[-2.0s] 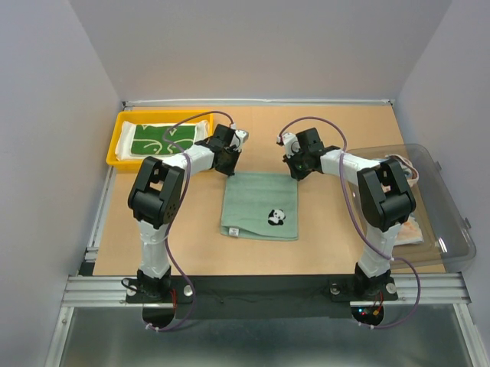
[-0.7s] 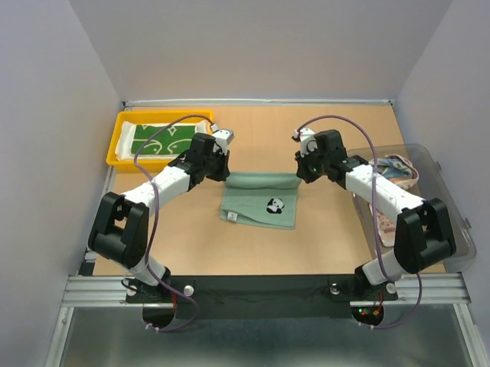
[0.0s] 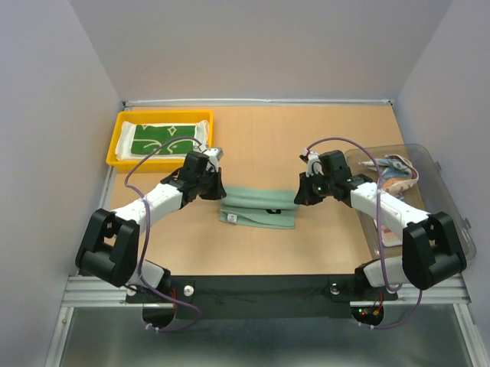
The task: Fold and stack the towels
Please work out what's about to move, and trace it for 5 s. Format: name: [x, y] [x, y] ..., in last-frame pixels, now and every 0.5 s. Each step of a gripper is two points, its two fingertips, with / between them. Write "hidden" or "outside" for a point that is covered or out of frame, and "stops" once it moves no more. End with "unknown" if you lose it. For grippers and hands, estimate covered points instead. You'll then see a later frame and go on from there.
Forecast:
mint green panda towel: [259, 206] [258, 211] [258, 215] [258, 216] [258, 216] [258, 216] [257, 216] [257, 217] [257, 217] [256, 216] [252, 212]
robot's left gripper: [224, 194]/[224, 194] [222, 203]/[222, 203] [214, 220]/[227, 216] [220, 202]/[236, 199] [224, 212]/[241, 208] [212, 230]/[227, 220] [216, 235]/[227, 227] [220, 236]/[227, 231] [218, 235]/[228, 227] [224, 230]/[224, 230] [217, 205]/[217, 205]
robot's right gripper: [294, 202]/[294, 202] [294, 208]/[294, 208] [293, 218]/[299, 219] [279, 205]/[287, 204] [281, 211]/[290, 212] [289, 215]/[303, 221] [291, 223]/[302, 228] [292, 225]/[299, 228] [291, 224]/[298, 228] [294, 225]/[294, 225] [289, 202]/[289, 202]

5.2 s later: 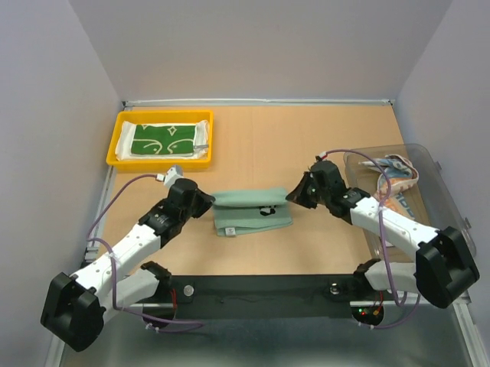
mint green panda towel: [251, 211] [250, 206] [251, 210] [251, 213] [252, 216] [253, 216] [253, 216] [259, 210] [261, 209] [261, 209] [267, 208]
robot's left gripper: [212, 198]/[212, 198] [211, 190]/[211, 190] [215, 214]/[215, 214] [217, 225]/[217, 225] [213, 236]/[218, 231] [209, 213]/[218, 206] [225, 216]/[228, 214] [236, 208]/[244, 203] [232, 197]/[237, 194] [241, 230]/[241, 229] [229, 205]/[241, 200]
robot's right gripper: [288, 197]/[288, 197] [284, 180]/[284, 180] [289, 195]/[289, 195] [292, 211]/[292, 211] [291, 221]/[295, 222] [277, 188]/[287, 191] [270, 196]/[278, 198] [292, 180]/[300, 183] [279, 188]/[283, 187] [293, 215]/[294, 215] [287, 196]/[297, 195]

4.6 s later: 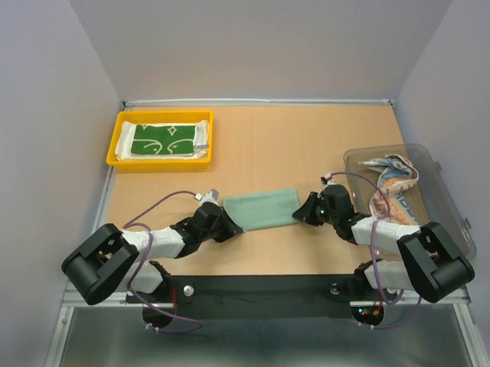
mint green panda towel: [261, 209] [268, 207] [267, 207] [266, 206] [268, 206] [268, 206] [267, 207] [265, 207] [249, 187] [223, 157] [196, 128]
robot's left gripper: [241, 230]/[241, 230] [225, 201]/[239, 195] [188, 194]/[205, 186] [187, 197]/[204, 189] [188, 199]/[206, 190] [211, 211]/[225, 200] [230, 210]/[243, 198] [238, 208]/[245, 200] [233, 193]/[233, 193] [202, 127]/[202, 127] [177, 114]/[177, 114]
robot's right gripper: [294, 214]/[295, 215] [283, 196]/[294, 194] [234, 227]/[244, 213] [233, 228]/[239, 216] [239, 220]/[239, 220] [240, 216]/[240, 216] [239, 216]/[239, 216] [236, 211]/[236, 211] [238, 216]/[257, 201] [258, 212]/[281, 198] [262, 219]/[284, 204]

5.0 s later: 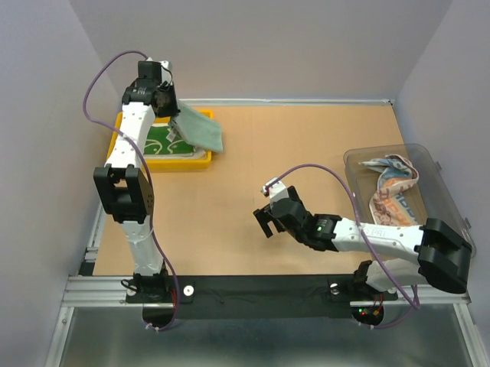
mint green panda towel: [196, 128] [191, 128] [185, 129] [177, 134] [171, 138] [166, 141] stops
blue and orange striped rabbit towel: [395, 199] [395, 199] [395, 199] [395, 199] [395, 199] [395, 199] [395, 199] [395, 199] [385, 174] [308, 149] [262, 181]
robot's left gripper: [177, 114]/[177, 114] [167, 116]/[167, 116] [163, 117]/[163, 117] [153, 121]/[153, 121] [149, 136]/[150, 136] [122, 132]/[141, 131] [119, 118]/[147, 111] [167, 161]/[192, 160] [169, 158]/[194, 157] [170, 158]/[195, 158] [186, 163]/[209, 164]
robot's right gripper: [262, 219]/[284, 204] [263, 220]/[284, 205] [263, 221]/[284, 206] [263, 222]/[283, 206] [263, 224]/[283, 208] [264, 211]/[286, 197] [342, 155]/[370, 161] [381, 180]/[399, 193] [396, 168]/[396, 168] [312, 93]/[312, 93] [286, 207]/[301, 207]

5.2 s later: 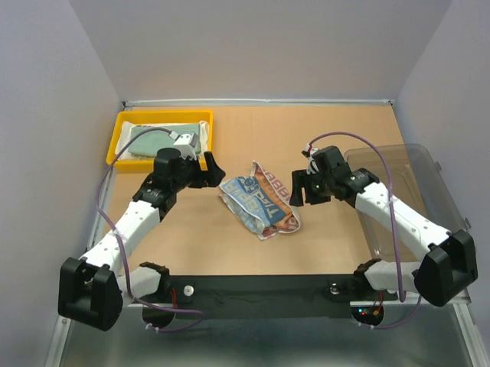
blue and orange striped rabbit towel: [261, 203] [261, 203] [261, 203] [261, 203] [262, 203] [263, 204] [261, 201] [255, 172] [256, 92] [263, 99] [269, 154]
robot's left gripper: [202, 172]/[224, 173] [209, 185]/[227, 179] [214, 185]/[228, 179] [217, 184]/[229, 179] [220, 183]/[231, 179] [223, 182]/[231, 179] [229, 180]/[229, 180] [219, 129]/[219, 129] [212, 12]/[212, 12] [211, 60]/[211, 60] [207, 71]/[207, 71]
robot's right gripper: [289, 203]/[304, 200] [263, 169]/[276, 164] [257, 166]/[260, 165] [260, 168]/[260, 168] [262, 168]/[262, 168] [266, 169]/[266, 169] [267, 169]/[267, 169] [279, 132]/[279, 132] [301, 34]/[301, 34] [315, 66]/[315, 66] [322, 81]/[322, 81]

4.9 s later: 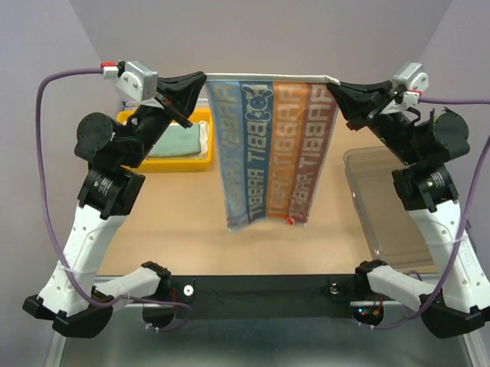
blue and orange striped rabbit towel: [270, 147] [265, 182] [261, 170] [261, 180] [262, 189] [262, 197] stops
robot's left gripper: [203, 72]/[203, 72] [224, 103]/[224, 103] [229, 102]/[229, 102] [225, 124]/[225, 124] [226, 159]/[226, 159] [226, 173]/[226, 173] [225, 166]/[225, 166] [224, 198]/[224, 198] [225, 197]/[225, 197] [222, 180]/[222, 180] [217, 198]/[222, 197]
robot's right gripper: [330, 78]/[330, 78] [298, 112]/[298, 112] [294, 118]/[294, 118] [297, 132]/[297, 132] [297, 174]/[297, 174] [296, 191]/[296, 191] [293, 189]/[293, 189] [294, 209]/[294, 209] [294, 210]/[294, 210] [292, 204]/[292, 204] [292, 218]/[298, 218]

